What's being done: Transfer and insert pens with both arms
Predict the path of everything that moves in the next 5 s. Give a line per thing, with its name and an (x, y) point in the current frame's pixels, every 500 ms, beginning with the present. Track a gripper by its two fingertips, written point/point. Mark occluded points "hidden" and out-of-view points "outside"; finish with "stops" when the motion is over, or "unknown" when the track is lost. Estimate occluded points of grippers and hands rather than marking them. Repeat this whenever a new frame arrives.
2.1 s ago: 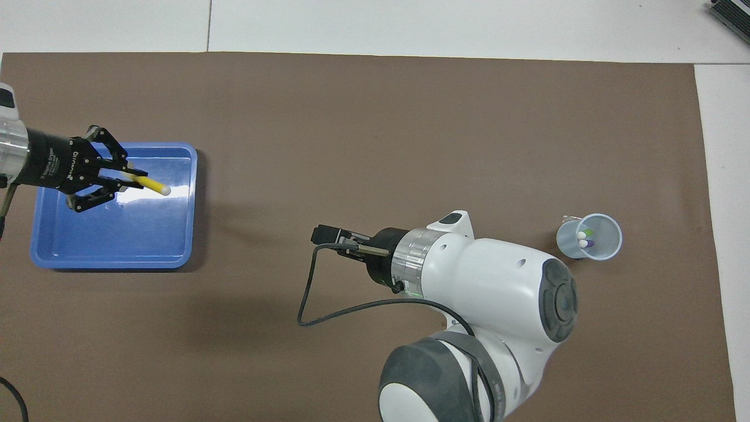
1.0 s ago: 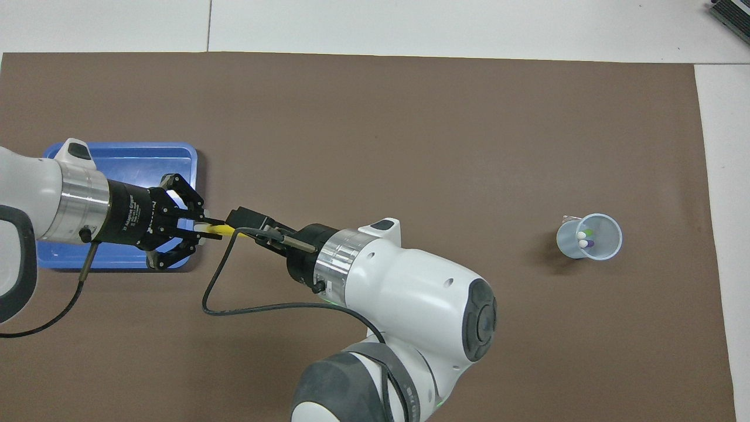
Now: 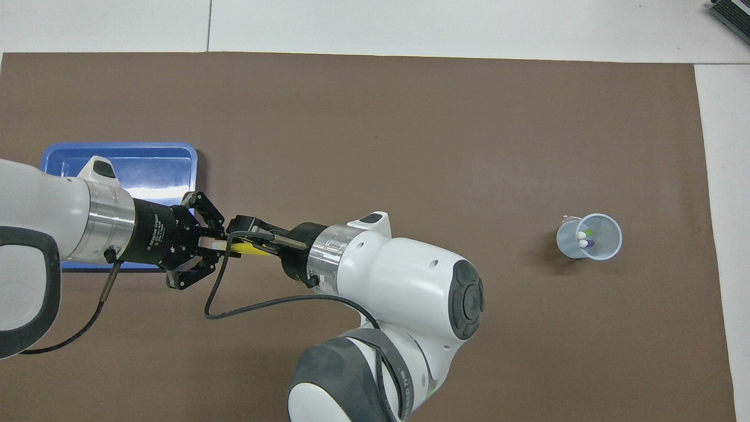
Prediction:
yellow pen: (234, 247) (233, 247) (232, 247) (232, 247) (238, 249) (270, 248) (352, 249) hidden hidden hidden hidden
robot's left gripper: (238, 241)/(236, 252) (238, 241)/(236, 252) (237, 241)/(235, 252) (236, 241)/(235, 252) (237, 241)/(234, 253) (234, 222)/(225, 271) (231, 226)/(213, 274) (188, 246)/(150, 270) (110, 232)/(56, 248) (88, 210)/(31, 226) (60, 205)/outside
robot's right gripper: (259, 240)/(230, 227) (254, 243)/(230, 232) (250, 246)/(236, 240) (248, 245)/(239, 242) (248, 245)/(239, 242) (260, 248)/(251, 245) (351, 241)/(342, 242) (488, 236)/(480, 240) (586, 223)/(580, 231) (602, 211)/(598, 220) (601, 216)/(597, 224)

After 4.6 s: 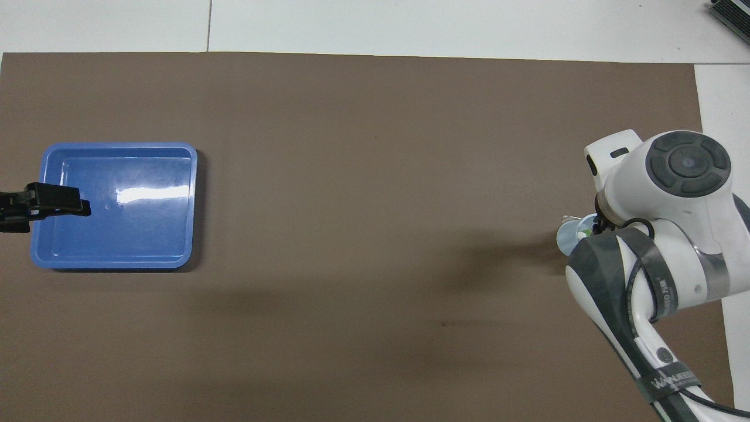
robot's left gripper: (83, 208)/(25, 224) (48, 204)/outside (4, 213)/outside (22, 207)/outside (63, 201)/outside (73, 197)/(4, 201) (81, 196)/(13, 201) (82, 197)/(18, 203) (81, 198)/(16, 204) (80, 198)/(14, 204) (76, 198)/(10, 205)
robot's right gripper: (603, 211)/(600, 220) (601, 215)/(597, 224) (605, 214)/(598, 230) (608, 198)/(588, 236) (610, 198)/(576, 236) (605, 207)/(555, 224) (590, 206)/(540, 223) (599, 213)/(549, 228) (602, 222)/(552, 238) (610, 212)/(559, 226) (620, 205)/(568, 219)

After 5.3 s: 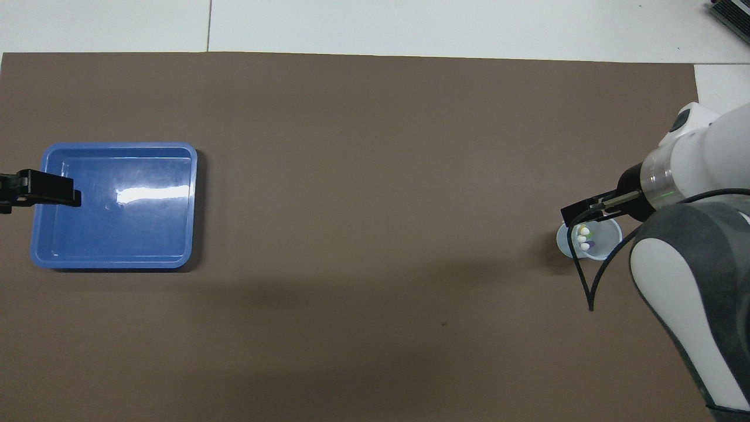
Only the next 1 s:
robot's right gripper: (620, 205)/(568, 218) (652, 201)/(595, 214) (690, 203)/(631, 207)

